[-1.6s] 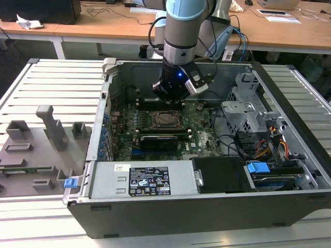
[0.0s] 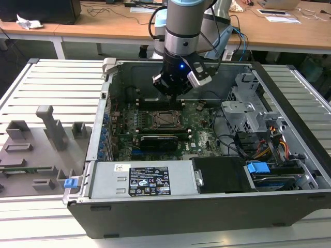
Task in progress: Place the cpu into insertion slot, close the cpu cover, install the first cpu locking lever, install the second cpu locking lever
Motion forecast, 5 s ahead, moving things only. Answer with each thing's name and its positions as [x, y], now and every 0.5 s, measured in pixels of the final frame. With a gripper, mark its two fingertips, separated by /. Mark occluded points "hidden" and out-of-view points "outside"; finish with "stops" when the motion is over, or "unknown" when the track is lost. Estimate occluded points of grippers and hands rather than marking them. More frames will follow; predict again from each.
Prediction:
gripper: [173, 104]/[172, 104] [173, 105]/[173, 105] [173, 108]/[173, 108] [173, 111]/[173, 111] [174, 116]/[174, 116] [174, 119]/[174, 119] [172, 122]/[172, 122] [164, 123]/[164, 123] [161, 125]/[161, 125] [159, 124]/[159, 124] [156, 126]/[156, 126]

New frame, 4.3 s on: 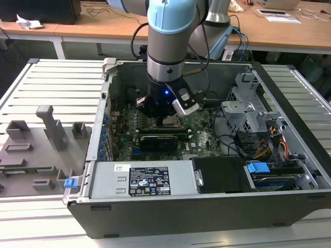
gripper: [160, 125]/[160, 125] [158, 126]/[157, 126] [156, 126]/[155, 126] [155, 127]/[155, 127] [154, 127]/[154, 127] [154, 128]/[154, 128] [154, 128]/[153, 128] [153, 127]/[153, 127] [153, 127]/[152, 127] stops

